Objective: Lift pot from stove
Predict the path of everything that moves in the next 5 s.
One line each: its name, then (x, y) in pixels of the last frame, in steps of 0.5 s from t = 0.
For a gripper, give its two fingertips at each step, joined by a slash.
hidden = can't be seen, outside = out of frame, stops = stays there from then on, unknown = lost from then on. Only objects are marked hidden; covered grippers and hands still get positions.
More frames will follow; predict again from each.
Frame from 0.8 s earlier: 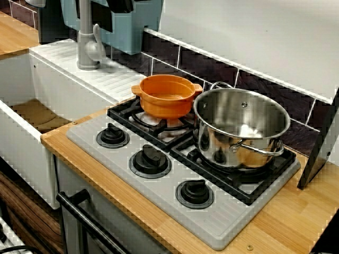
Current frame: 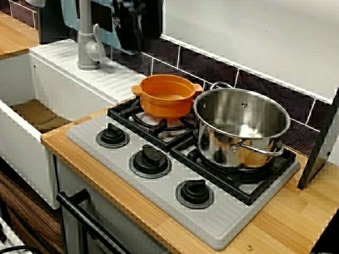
orange pot: (167, 96) (167, 96) (167, 96) (165, 96) (161, 84) (156, 55) (153, 26) (148, 5) (128, 0) hidden hidden
black robot gripper: (131, 49)/(152, 38) (147, 90)/(164, 75) (150, 109)/(165, 93) (150, 114)/(161, 101) (148, 99)/(155, 90) (141, 64)/(148, 56) (136, 34)/(143, 26) (129, 9)/(137, 4) outside outside outside

